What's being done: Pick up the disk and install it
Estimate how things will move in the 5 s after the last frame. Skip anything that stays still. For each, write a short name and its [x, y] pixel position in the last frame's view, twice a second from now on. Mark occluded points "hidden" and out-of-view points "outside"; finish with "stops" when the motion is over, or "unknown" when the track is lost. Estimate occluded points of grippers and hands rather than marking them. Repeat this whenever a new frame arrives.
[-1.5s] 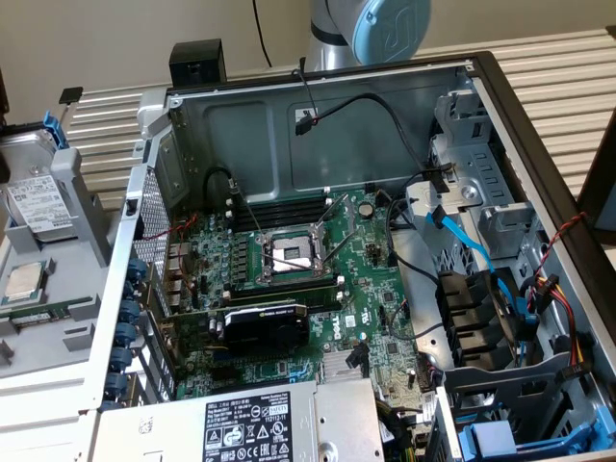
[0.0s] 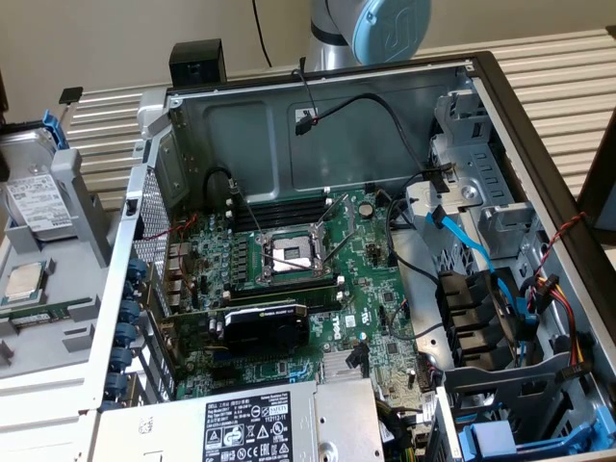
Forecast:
hard disk in blue caddy: [34, 185] [31, 182] [30, 180] [30, 179] [30, 177] [28, 168] [26, 156] [23, 145] [21, 132] [17, 115] [13, 96]

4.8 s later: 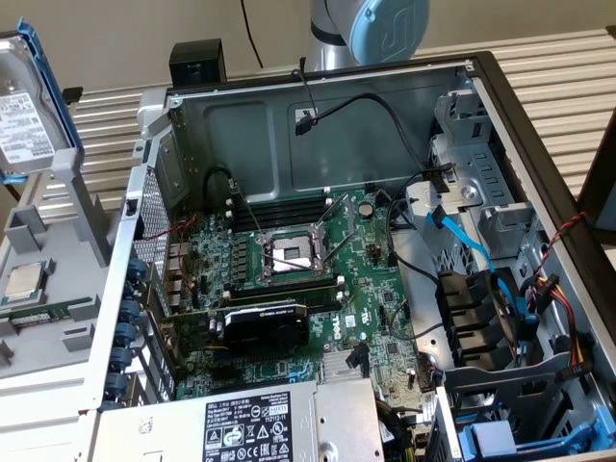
hard disk in blue caddy: [15, 105] [11, 83] [6, 63] [3, 43] [4, 34] [5, 29] [8, 27] [15, 23] [24, 18] [36, 10] [48, 2]

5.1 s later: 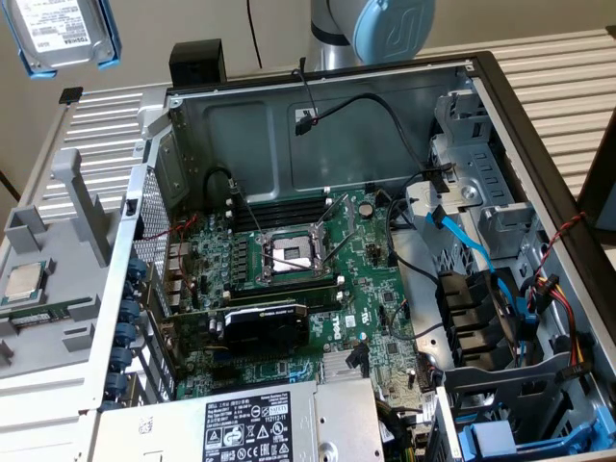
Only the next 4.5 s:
hard disk in blue caddy: [50, 0] [68, 0] [85, 0] [98, 0] [103, 0] [106, 0] [109, 0] [113, 0] stops

